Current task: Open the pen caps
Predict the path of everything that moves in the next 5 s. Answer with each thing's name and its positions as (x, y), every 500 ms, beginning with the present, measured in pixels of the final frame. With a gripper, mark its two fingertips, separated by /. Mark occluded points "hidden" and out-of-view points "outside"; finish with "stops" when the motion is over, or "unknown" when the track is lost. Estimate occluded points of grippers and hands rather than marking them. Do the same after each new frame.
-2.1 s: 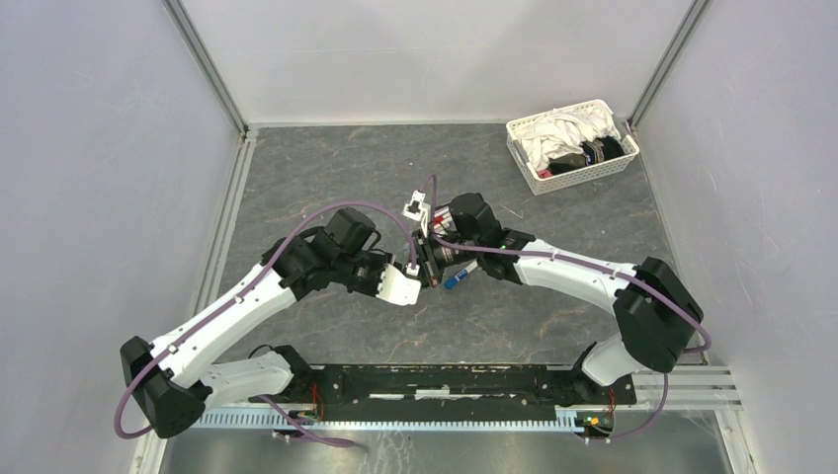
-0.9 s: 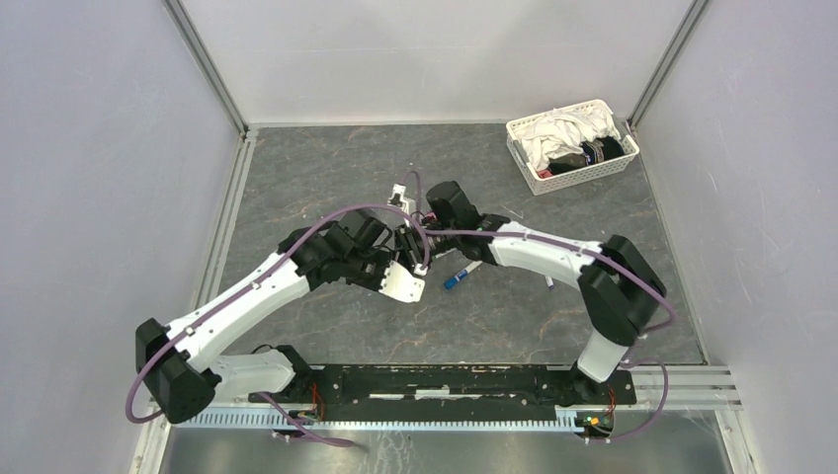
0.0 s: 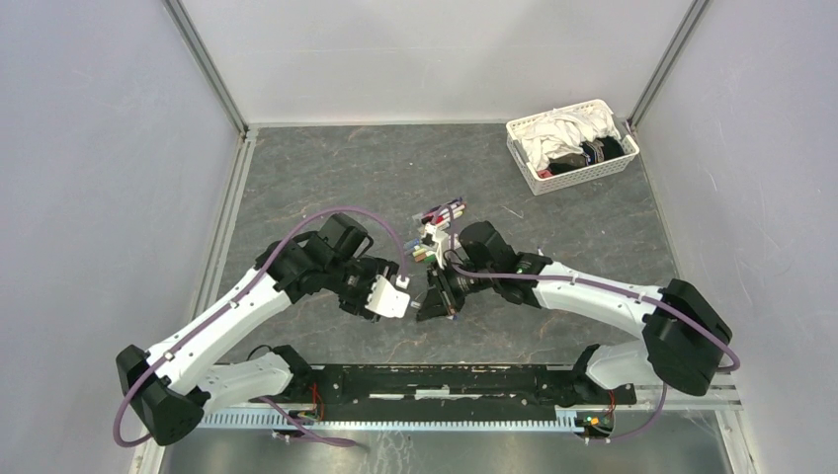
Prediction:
robot's left gripper: (388, 279)/(379, 306) (397, 289)/(396, 295) (395, 292)/(395, 293) (391, 293)/(391, 294) (388, 287)/(387, 289) (382, 256)/(382, 259) (379, 275)/(378, 278) (375, 285)/(374, 287) (387, 285)/(386, 288) (390, 276)/(386, 296) (399, 277)/(396, 296)
robot's right gripper: (417, 317)/(418, 315) (401, 306)/(401, 305) (397, 303)/(398, 302) (392, 301)/(393, 301) (391, 295)/(392, 295) (414, 274)/(416, 272) (431, 306)/(437, 296) (422, 311)/(433, 293) (397, 296)/(398, 292) (404, 299)/(404, 298) (416, 290)/(417, 288)

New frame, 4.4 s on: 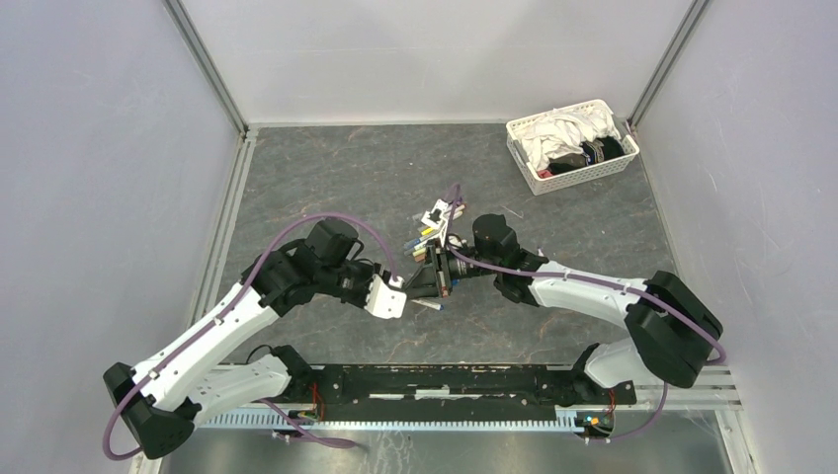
white marker with blue cap: (418, 301) (421, 300) (424, 298) (427, 297) (430, 295) (433, 294) (436, 292) (439, 290) (442, 289) (444, 288) hidden
robot's left gripper: (389, 282)/(387, 291) (396, 278)/(392, 298) (401, 280)/(398, 297) (396, 288)/(396, 290) (391, 280)/(391, 282) (392, 271)/(389, 283) (389, 269)/(388, 273) (389, 270)/(388, 273) (368, 253)/(367, 256) (335, 244)/(335, 244) (388, 256)/(381, 289)
robot's right gripper: (400, 297)/(400, 296) (415, 290)/(416, 288) (414, 290)/(415, 288) (406, 297)/(408, 290) (401, 297)/(402, 295) (395, 289)/(395, 288) (392, 288)/(394, 285) (388, 285)/(388, 285) (369, 263)/(369, 263) (451, 322)/(451, 322) (429, 308)/(429, 308)

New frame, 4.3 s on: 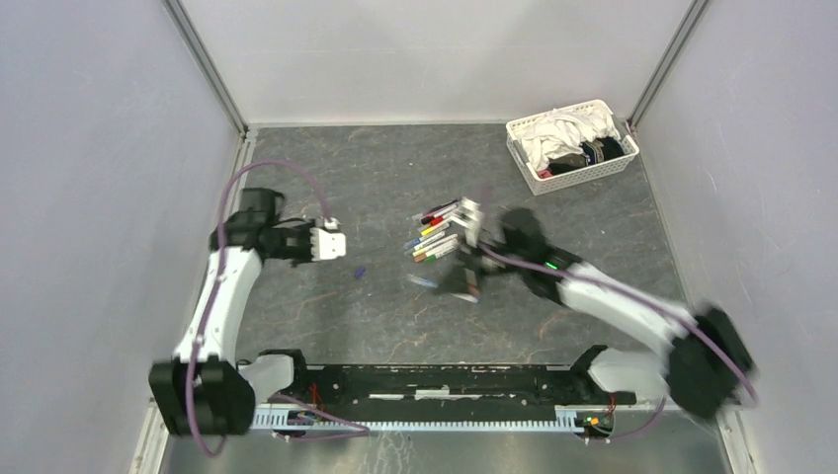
white marker with blue cap: (444, 288) hidden hidden hidden hidden hidden hidden hidden hidden hidden (414, 277)
robot's left gripper: (341, 248)/(341, 250) (358, 250)/(358, 254) (396, 263)/(392, 294) (394, 287)/(394, 289) (388, 270)/(387, 272) (389, 260)/(384, 281) (396, 266)/(391, 289) (401, 270)/(400, 285) (395, 275)/(394, 281) (394, 271)/(393, 277) (387, 270)/(385, 276)
robot's right gripper: (430, 289)/(430, 289) (452, 326)/(452, 326) (403, 292)/(404, 291) (400, 291)/(405, 282) (403, 289)/(405, 284) (399, 286)/(399, 286) (408, 279)/(408, 278) (409, 279)/(410, 278) (402, 288)/(405, 276) (392, 290)/(394, 281) (387, 287)/(387, 286)

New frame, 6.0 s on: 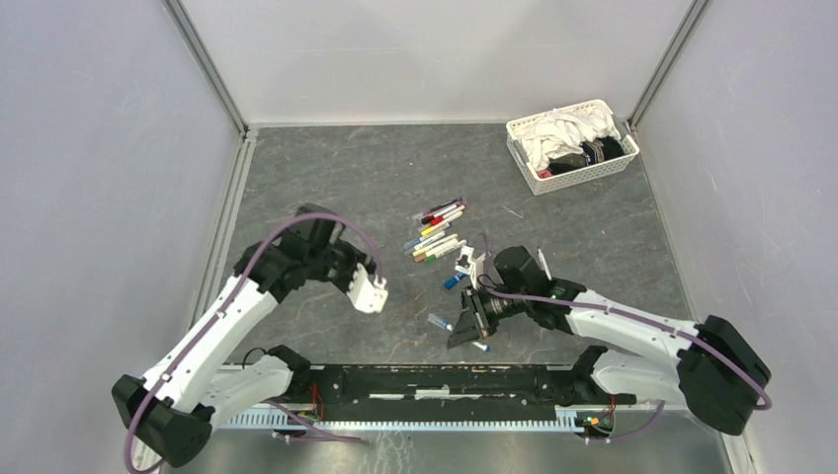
white marker with blue cap: (458, 333) (424, 308) (419, 304) (419, 304) hidden (447, 312) (437, 309) (437, 294) (440, 293) (440, 283) (441, 264)
robot's left gripper: (371, 259)/(369, 263) (415, 289)/(401, 310) (409, 288)/(402, 298) (408, 286)/(407, 289) (400, 276)/(399, 278) (346, 246)/(346, 246) (381, 265)/(375, 286) (390, 277)/(386, 295) (395, 266)/(392, 286) (396, 264)/(392, 285) (402, 242)/(400, 268)
robot's right gripper: (447, 344)/(448, 343) (405, 314)/(406, 313) (402, 311)/(403, 311) (405, 309)/(406, 308) (397, 296)/(398, 295) (450, 328)/(451, 327) (441, 325)/(442, 324) (425, 304)/(426, 302) (426, 294)/(427, 291) (423, 286)/(424, 282) (442, 264)/(444, 261)

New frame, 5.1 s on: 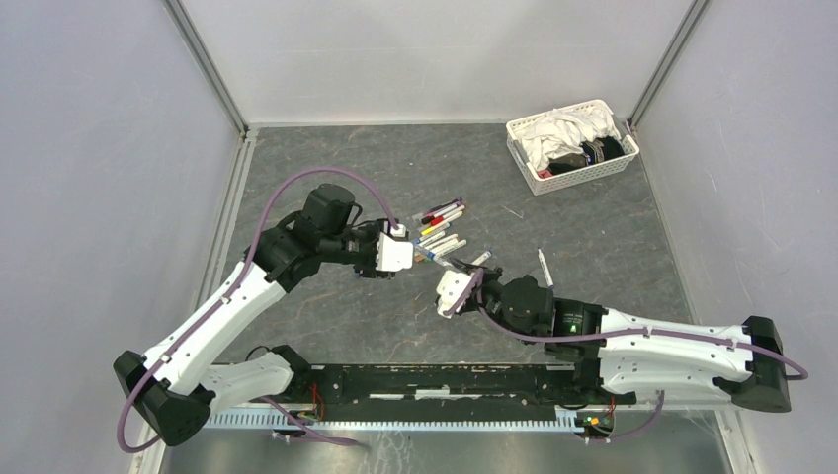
white marker with blue cap: (441, 261) (445, 273) (440, 276) (428, 277) (424, 285) (422, 286) (419, 282) (418, 279) hidden hidden (443, 312)
robot's left gripper: (404, 239)/(403, 265) (414, 239)/(412, 264) (414, 264)/(414, 267) (406, 268)/(405, 271) (401, 267)/(400, 270) (402, 265)/(400, 268) (405, 258)/(396, 279) (402, 263)/(399, 270) (392, 253)/(389, 259) (336, 225)/(335, 229) (409, 272)/(398, 292)
robot's right gripper: (446, 263)/(448, 259) (443, 267)/(444, 264) (434, 269)/(435, 266) (428, 283)/(437, 246) (413, 286)/(418, 260) (409, 286)/(413, 273) (404, 277)/(405, 276) (401, 281)/(401, 281) (391, 270)/(392, 270) (446, 327)/(447, 326) (432, 319)/(433, 318)

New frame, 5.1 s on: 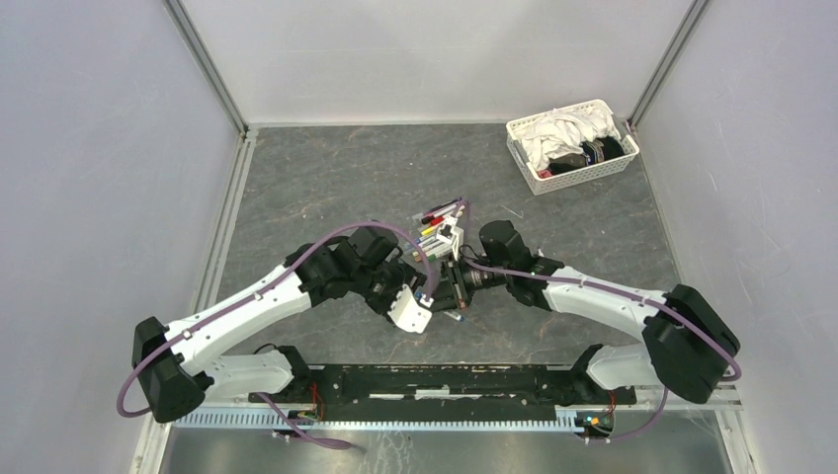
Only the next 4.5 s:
white marker with blue cap: (439, 308) (432, 302) (425, 297) hidden hidden hidden hidden hidden hidden hidden
robot's left gripper: (417, 278)/(404, 302) (414, 285)/(412, 290) (413, 279)/(407, 290) (417, 285)/(415, 289) (418, 284)/(416, 287) (415, 282)/(413, 286) (422, 279)/(416, 288) (422, 290)/(419, 293) (423, 286)/(421, 289) (424, 280)/(422, 283)

